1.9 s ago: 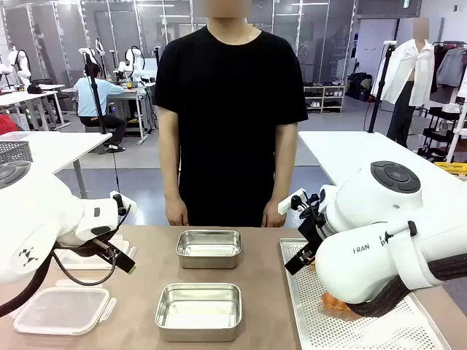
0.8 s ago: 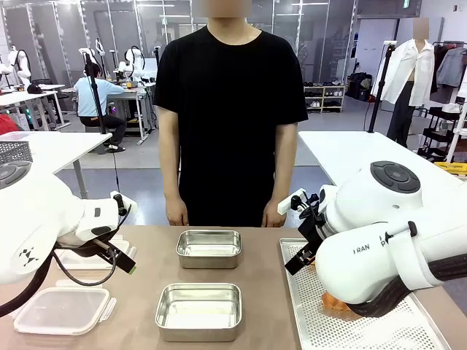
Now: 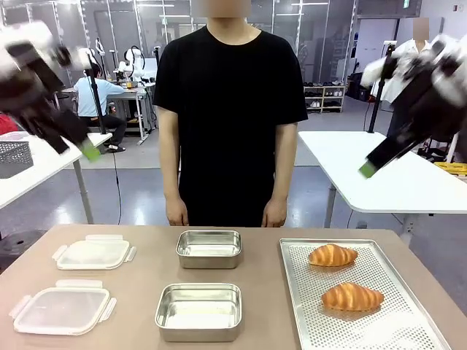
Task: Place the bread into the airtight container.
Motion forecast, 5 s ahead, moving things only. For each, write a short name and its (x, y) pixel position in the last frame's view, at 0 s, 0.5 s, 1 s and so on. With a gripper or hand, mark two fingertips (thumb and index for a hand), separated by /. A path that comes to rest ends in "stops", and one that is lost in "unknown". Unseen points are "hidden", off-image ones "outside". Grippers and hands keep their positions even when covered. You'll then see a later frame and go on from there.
hand on the left: (185, 224)/(180, 228) (185, 224)/(181, 228) (187, 224)/(182, 228) (191, 224)/(186, 228) (195, 224)/(190, 228) (195, 224)/(190, 228) (194, 224)/(189, 228) stops
robot's left gripper: (104, 167)/(79, 161) (53, 85)/(27, 86) (39, 79)/(13, 80) outside outside stops
robot's right gripper: (391, 158)/(362, 174) (454, 87)/(419, 109) outside/(454, 88) outside outside outside outside (426, 136)/(430, 174) (363, 194)/(370, 227) (353, 229)/(365, 260) (353, 227)/(364, 258)

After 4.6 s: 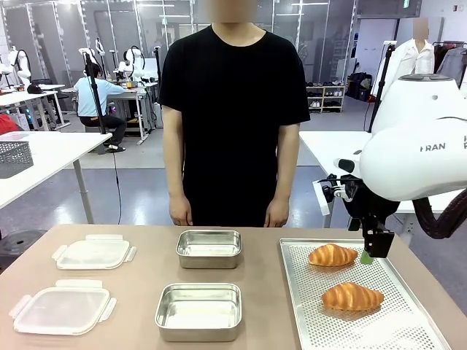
large croissant: (352, 297) (352, 297) (352, 297) (352, 297) (352, 297) (352, 297) (352, 297) (353, 291) (343, 273) (294, 254) (249, 261)
robot's right gripper: (354, 231)/(365, 261) (353, 227)/(364, 258) (347, 245)/(360, 274) (345, 270)/(356, 297) (346, 277)/(357, 304) (343, 283)/(354, 309) (344, 292)/(351, 309) (344, 288)/(351, 304) (334, 268)/(341, 285) (283, 247)/(287, 264) (227, 250)/(228, 265)

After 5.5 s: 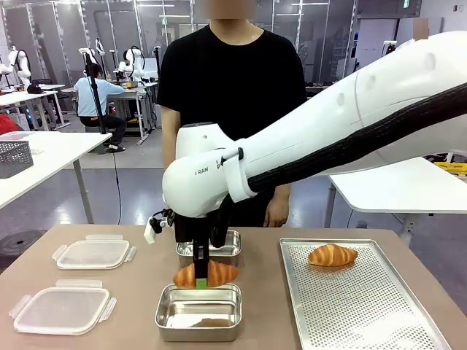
large croissant: (206, 275) (198, 293) (196, 296) (195, 310) stops
large clear plastic lid: (63, 309) (63, 309) (63, 309) (63, 309) (63, 309) (63, 309) (63, 309) (63, 309) (63, 309) (63, 309) (83, 303)
hand on the left: (190, 224)/(185, 228) (190, 224)/(185, 228) (191, 224)/(186, 228) (192, 224)/(187, 228) (192, 224)/(187, 228) (193, 224)/(188, 228) (195, 224)/(190, 228) (196, 219)/(191, 223) (194, 212)/(188, 215) (107, 226)/(98, 232) (70, 245)/(60, 254)
hand on the right: (265, 225)/(270, 229) (265, 225)/(270, 229) (265, 225)/(270, 229) (265, 225)/(271, 229) (266, 225)/(271, 229) (266, 225)/(271, 229) (267, 225)/(272, 229) (271, 224)/(277, 228) (258, 217)/(262, 222) (187, 235)/(186, 250) (158, 255)/(158, 273)
robot's right gripper: (203, 271)/(202, 287) (194, 292)/(192, 308) (195, 290)/(191, 311) (196, 283)/(190, 308) (197, 283)/(191, 308) (197, 283)/(191, 308) (197, 283)/(191, 308) (223, 251)/(217, 277) (300, 240)/(291, 265) (360, 241)/(345, 262) (355, 227)/(349, 253)

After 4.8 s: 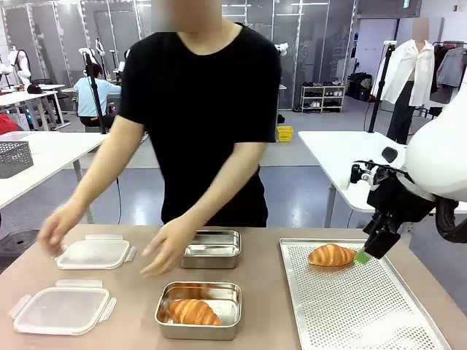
large clear plastic lid: (63, 309) (113, 293) (163, 278) (196, 286) (198, 304) stops
hand on the left: (55, 242)/(45, 252) (93, 249)/(82, 259) (130, 257)/(119, 266) (156, 281)/(144, 289) (159, 302)/(144, 308) (180, 287)/(173, 317) (198, 277)/(185, 326) (191, 268)/(170, 312) (175, 252)/(154, 285) (190, 215)/(185, 227) (177, 219)/(173, 223)
hand on the right: (144, 253)/(142, 273) (179, 257)/(182, 273) (213, 261)/(222, 272) (235, 283)/(250, 291) (236, 300)/(255, 312) (219, 285)/(221, 315) (205, 275)/(200, 319) (223, 264)/(228, 305) (257, 246)/(271, 278) (273, 214)/(280, 225) (284, 218)/(286, 223)
robot's right gripper: (366, 232)/(359, 258) (326, 221)/(320, 244) (330, 215)/(325, 236) (432, 224)/(418, 241) outside/(459, 269) outside/(462, 265) outside/(463, 265) outside/(462, 265) outside/(461, 264) (430, 184)/(429, 210) (362, 179)/(371, 202)

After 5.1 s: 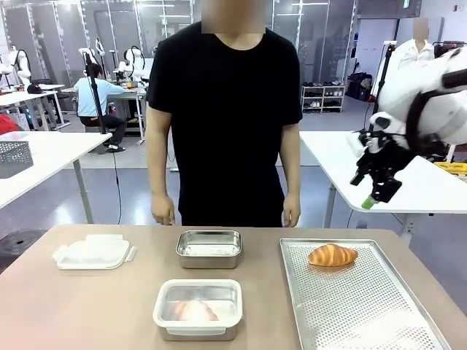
small croissant: (333, 255) (333, 255) (333, 255) (333, 255) (332, 255) (331, 255) (331, 254) (331, 254) (331, 254) (331, 243) (308, 230)
hand on the left: (173, 222)/(168, 225) (216, 217)/(212, 221) (190, 220)/(185, 224) (170, 223)/(165, 226) (176, 223)/(171, 227) (182, 224)/(178, 228) stops
hand on the right: (286, 220)/(288, 226) (300, 222)/(302, 227) (268, 223)/(272, 228) (244, 224)/(249, 229) (252, 225)/(257, 229) (260, 225)/(265, 230) stops
robot's right gripper: (354, 185)/(365, 206) (336, 209)/(344, 227) (326, 229)/(332, 247) (325, 241)/(330, 259) (323, 249)/(328, 268) (321, 254)/(324, 268) (320, 253)/(323, 266) (320, 253)/(323, 266) (320, 253)/(323, 266) (324, 238)/(327, 250) (298, 230)/(300, 243)

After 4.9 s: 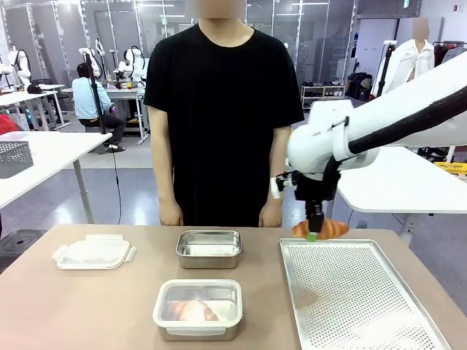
small croissant: (320, 229) (260, 236) (236, 231) (216, 229) (212, 235) (211, 251) stops
hand on the left: (182, 224)/(177, 228) (182, 224)/(177, 228) (182, 224)/(178, 228) (183, 224)/(178, 228) (183, 224)/(179, 228) (182, 224)/(178, 228) (182, 224)/(178, 228) (182, 224)/(178, 228) (181, 224)/(177, 228) (173, 223)/(168, 228) (161, 222)/(155, 227)
hand on the right: (260, 225)/(265, 230) (260, 225)/(266, 230) (261, 225)/(266, 230) (261, 225)/(266, 230) (261, 225)/(266, 230) (260, 225)/(265, 230) (260, 225)/(265, 230) (260, 225)/(265, 230) (259, 225)/(264, 230) (243, 223)/(248, 229) (215, 219)/(218, 227)
robot's right gripper: (308, 228)/(310, 241) (253, 235)/(253, 248) (217, 231)/(216, 245) (208, 228)/(206, 241) (206, 232)/(204, 245) (207, 229)/(204, 246) (207, 229)/(204, 246) (207, 229)/(204, 246) (207, 229)/(204, 246) (219, 205)/(215, 221) (264, 142)/(254, 156)

